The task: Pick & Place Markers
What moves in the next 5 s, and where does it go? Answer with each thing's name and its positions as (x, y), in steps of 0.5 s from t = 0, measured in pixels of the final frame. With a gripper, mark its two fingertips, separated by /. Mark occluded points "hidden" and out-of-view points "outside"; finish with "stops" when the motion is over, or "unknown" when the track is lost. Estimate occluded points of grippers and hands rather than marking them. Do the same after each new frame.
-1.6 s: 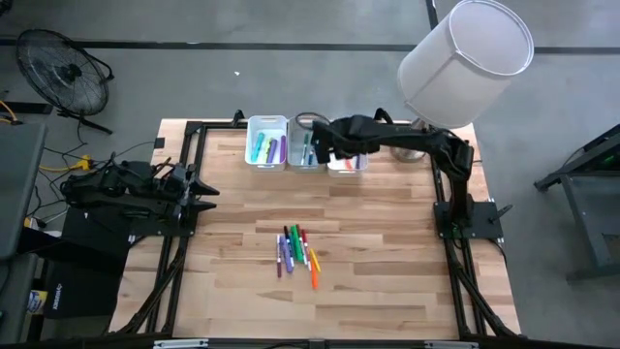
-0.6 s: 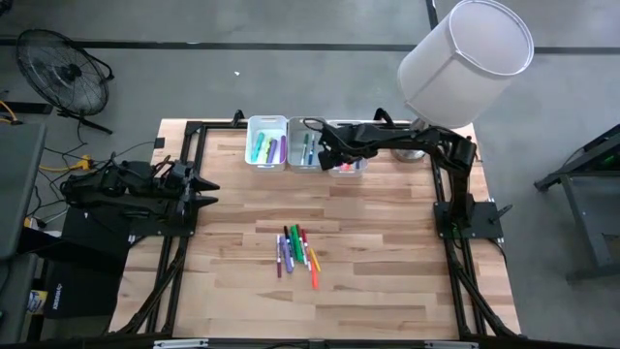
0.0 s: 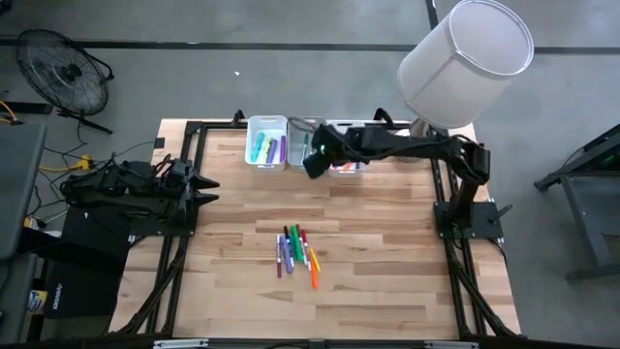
yellow marker: (315, 260) hidden hidden hidden hidden hidden hidden hidden (327, 260) (327, 260) hidden
robot's right gripper: (317, 158)/(324, 154) (323, 203)/(330, 197) (318, 251)/(324, 244) (308, 260)/(315, 254) (310, 258)/(316, 252) (321, 253)/(328, 248) (327, 257)/(336, 255) (329, 255)/(337, 254) (334, 235)/(343, 233) (332, 257)/(341, 257) (323, 267)/(331, 268)

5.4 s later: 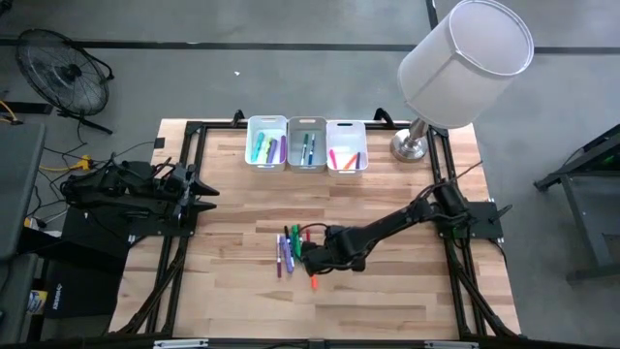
robot's right gripper: (321, 258)/(330, 260) (320, 266)/(329, 267) (326, 263)/(335, 262) (329, 257)/(336, 255) (333, 257)/(334, 257) (331, 256)/(332, 256) (334, 231)/(336, 231) (344, 185)/(346, 185) (345, 149)/(346, 149) (341, 145)/(342, 145) (338, 151)/(341, 151)

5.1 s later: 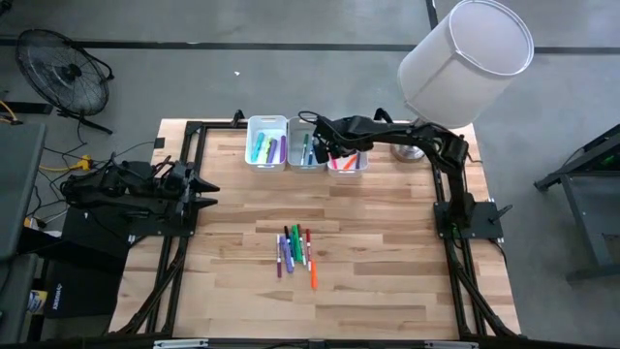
robot's right gripper: (337, 152)/(341, 151) (331, 154)/(339, 151) (326, 159)/(334, 155) (320, 190)/(327, 184) (326, 225)/(333, 218) (333, 242)/(342, 237) (318, 260)/(327, 256) (309, 271)/(318, 268) (309, 275)/(318, 272) (318, 277)/(327, 273) (326, 273)/(335, 270)

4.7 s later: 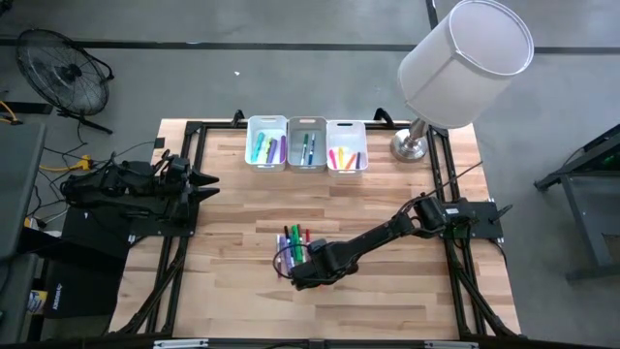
orange marker: (318, 274) hidden hidden hidden hidden hidden hidden (330, 161) hidden hidden hidden
robot's right gripper: (321, 275)/(330, 272) (327, 272)/(336, 268) (326, 270)/(335, 266) (328, 269)/(333, 266) (332, 265)/(333, 264) (350, 238)/(351, 236) (350, 185)/(352, 184) (346, 149)/(348, 149) (348, 156)/(349, 156) (343, 159)/(351, 156) (340, 166)/(347, 160)

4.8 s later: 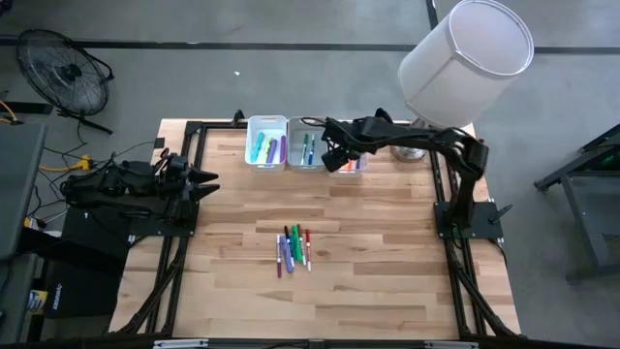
white marker with red cap: (309, 250) (309, 250) (309, 250) (309, 250) (309, 250) (309, 250) (309, 250) (321, 249) stops
robot's right gripper: (342, 157)/(350, 152) (337, 194)/(342, 186) (337, 218)/(344, 211) (326, 231)/(334, 228) (315, 235)/(324, 231) (307, 242)/(316, 238) (306, 247)/(314, 244) (319, 251)/(327, 247) (321, 253)/(329, 249) (319, 259)/(327, 254) (319, 260)/(326, 254)

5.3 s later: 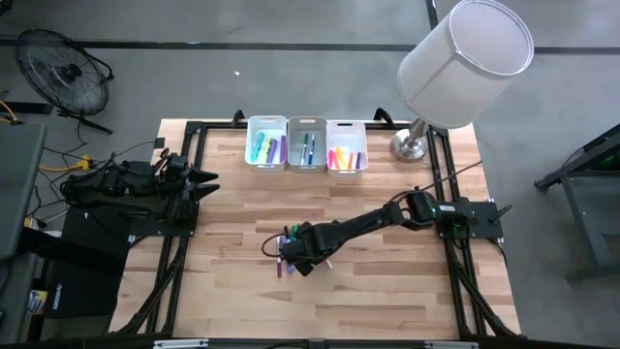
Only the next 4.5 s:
white marker with red cap: (321, 250) (322, 250) (326, 248) (315, 212) (309, 161) (310, 142) (311, 143) (308, 149) hidden (308, 150)
robot's right gripper: (320, 260)/(325, 256) (322, 258)/(323, 257) (327, 250)/(328, 249) (317, 211)/(318, 210) (304, 154)/(305, 154) (306, 145)/(306, 144) (307, 145)/(310, 145) (303, 145)/(310, 144) (304, 159)/(311, 155) (309, 204)/(315, 198)

